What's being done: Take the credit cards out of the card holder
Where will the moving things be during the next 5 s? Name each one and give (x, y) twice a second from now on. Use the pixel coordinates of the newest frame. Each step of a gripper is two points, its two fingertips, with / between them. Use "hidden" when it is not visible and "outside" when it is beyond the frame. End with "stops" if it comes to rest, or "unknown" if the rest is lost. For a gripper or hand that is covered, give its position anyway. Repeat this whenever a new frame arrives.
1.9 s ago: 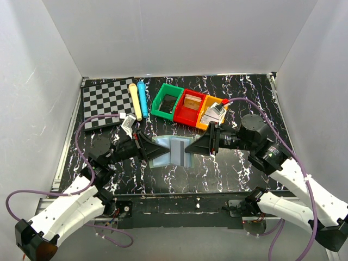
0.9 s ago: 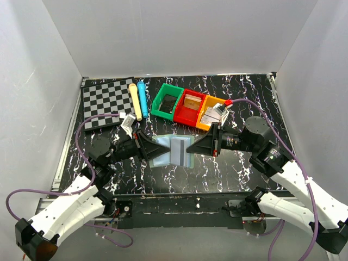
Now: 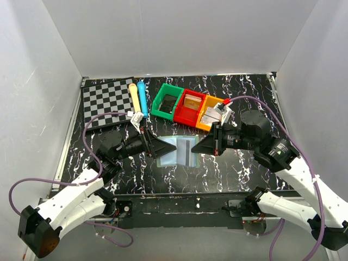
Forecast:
pale green card holder: (178, 151) (179, 150) (179, 149) (179, 149) (182, 149) (182, 150) (182, 150) (182, 150) (182, 150) (183, 150) (185, 150)
silver credit card: (169, 151) (170, 150) (170, 149) (171, 149) (174, 149) (174, 150) (174, 150) (173, 150) (173, 150) (174, 150) (177, 150)
robot's left gripper: (171, 143)/(176, 146) (175, 138)/(182, 139) (178, 138)/(184, 139) (179, 139)/(183, 139) (177, 139)/(184, 139) (182, 142)/(192, 142) (184, 140)/(193, 141) (185, 140)/(194, 141) (184, 139)/(193, 141) (182, 139)/(191, 140) (178, 139)/(189, 141)

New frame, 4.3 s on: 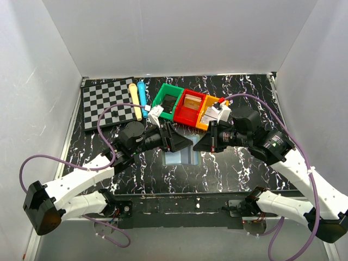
pale green card holder: (182, 150) (184, 150) (188, 149) (191, 149) (192, 149) (190, 150) (185, 152) (182, 156) (181, 159) (183, 160) (181, 163)
silver credit card: (173, 150) (175, 150) (180, 150) (184, 150) (186, 150) (184, 150) (178, 153) (175, 156) (174, 160) (175, 160) (173, 163)
robot's left gripper: (184, 139)/(192, 141) (179, 139)/(190, 141) (180, 140)/(191, 141) (185, 143)/(195, 142) (185, 144)/(196, 143) (184, 145)/(192, 144) (181, 147)/(185, 147) (178, 150)/(179, 150) (176, 156)/(177, 156) (178, 152)/(179, 152) (175, 159)/(176, 159)
robot's right gripper: (194, 148)/(194, 148) (196, 147)/(196, 147) (199, 147)/(199, 147) (201, 147)/(201, 147) (200, 146)/(200, 146) (201, 148)/(201, 148) (195, 149)/(195, 149) (194, 150)/(194, 150) (196, 149)/(203, 148) (189, 154)/(194, 153) (186, 158)/(189, 158)

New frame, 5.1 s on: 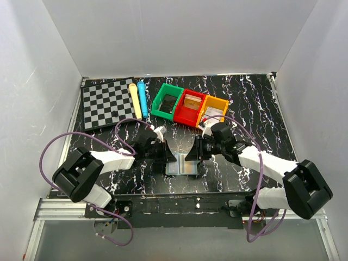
robot's left gripper: (175, 160)/(176, 160) (172, 161)/(176, 161) (165, 162)/(173, 161) (168, 157)/(170, 157) (156, 156)/(165, 155) (160, 147)/(169, 145) (167, 158)/(169, 157) (166, 161)/(168, 161) (164, 166)/(165, 165) stops
robot's right gripper: (185, 159)/(188, 159) (186, 163)/(188, 164) (187, 165)/(189, 165) (188, 166)/(190, 166) (188, 166)/(190, 167) (187, 158)/(190, 159) (180, 159)/(183, 159) (178, 159)/(180, 160) (176, 162)/(179, 163) stops

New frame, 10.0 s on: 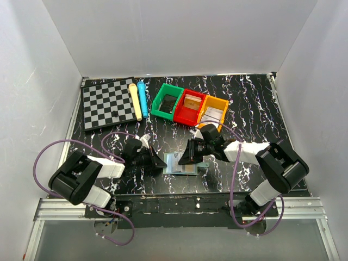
silver credit card: (177, 163) (178, 163) (178, 163) (178, 163) (178, 163) (178, 163) (178, 163) (178, 163) (179, 163) (182, 162) (185, 159)
robot's left gripper: (165, 165)/(166, 165) (164, 165)/(165, 165) (167, 162)/(168, 161) (171, 164)/(171, 164) (170, 166)/(171, 165) (171, 166)/(172, 166) (173, 166)/(173, 166) (173, 166)/(174, 166) (172, 167)/(173, 166) (172, 167)/(173, 166) (172, 165)/(177, 163)
robot's right gripper: (179, 163)/(179, 163) (180, 164)/(180, 164) (180, 164)/(180, 164) (180, 164)/(180, 164) (179, 163)/(180, 163) (178, 163)/(180, 163) (177, 163)/(180, 164) (178, 163)/(178, 164) (180, 164)/(180, 164) (182, 164)/(182, 164) (186, 163)/(186, 163)

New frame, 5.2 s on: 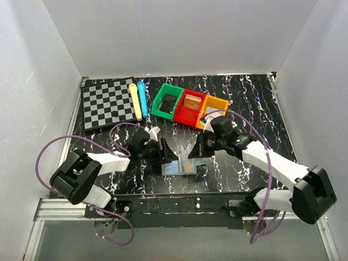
silver credit card: (186, 156) (189, 156) (188, 161) (186, 166) (185, 168) (184, 165) (184, 164) (184, 163) (186, 159) (204, 131) (215, 121)
robot's left gripper: (172, 161)/(178, 158) (161, 142)/(171, 141) (171, 149)/(174, 155) (176, 159)/(176, 164) (178, 163)/(178, 164) (177, 160)/(177, 161) (177, 159)/(177, 160) (177, 159)/(177, 159) (176, 156)/(177, 161) (162, 147)/(166, 149) (166, 148)/(169, 150)
robot's right gripper: (189, 156)/(189, 156) (194, 154)/(194, 154) (189, 167)/(189, 167) (186, 170)/(186, 170) (186, 170)/(186, 170) (183, 164)/(184, 161) (183, 158)/(185, 156) (185, 157)/(185, 156) (186, 156)/(186, 156) (206, 126)/(206, 126) (216, 119)/(216, 119)

